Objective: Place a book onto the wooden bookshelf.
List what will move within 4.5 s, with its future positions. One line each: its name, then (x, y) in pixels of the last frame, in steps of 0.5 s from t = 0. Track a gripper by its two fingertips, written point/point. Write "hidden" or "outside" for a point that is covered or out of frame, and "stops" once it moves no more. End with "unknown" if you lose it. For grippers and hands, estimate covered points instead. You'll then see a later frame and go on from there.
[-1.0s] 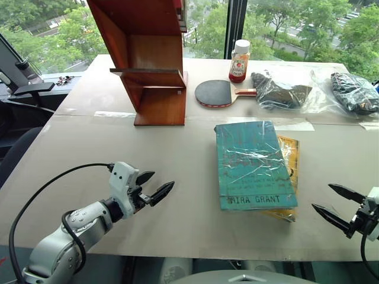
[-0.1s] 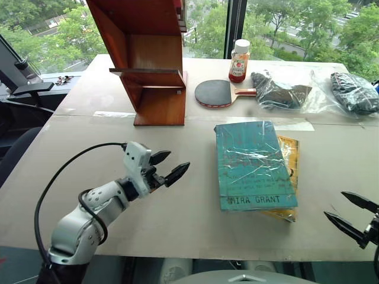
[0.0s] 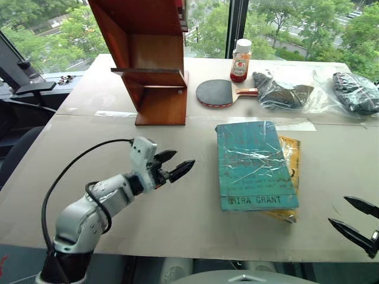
teal plastic-wrapped book: (252, 165) (255, 166) (257, 166) (267, 85) (274, 37) (182, 33) (161, 46) (150, 59) (156, 63) (156, 63)
left gripper: (177, 151)/(195, 160) (209, 159)/(217, 167) (241, 167)/(238, 173) (248, 106)/(244, 111) (235, 45)/(238, 56) (158, 39)/(163, 51) (141, 45)/(146, 58) (134, 49)/(137, 63) (103, 44)/(123, 73) (146, 146)/(176, 154)
right gripper: (343, 197)/(328, 218) (344, 186)/(328, 212) (344, 176)/(329, 206) (343, 152)/(326, 182) (342, 111)/(324, 137) (331, 86)/(317, 111) (326, 83)/(314, 107) (326, 87)/(312, 109) (325, 95)/(312, 117) (326, 164)/(307, 182)

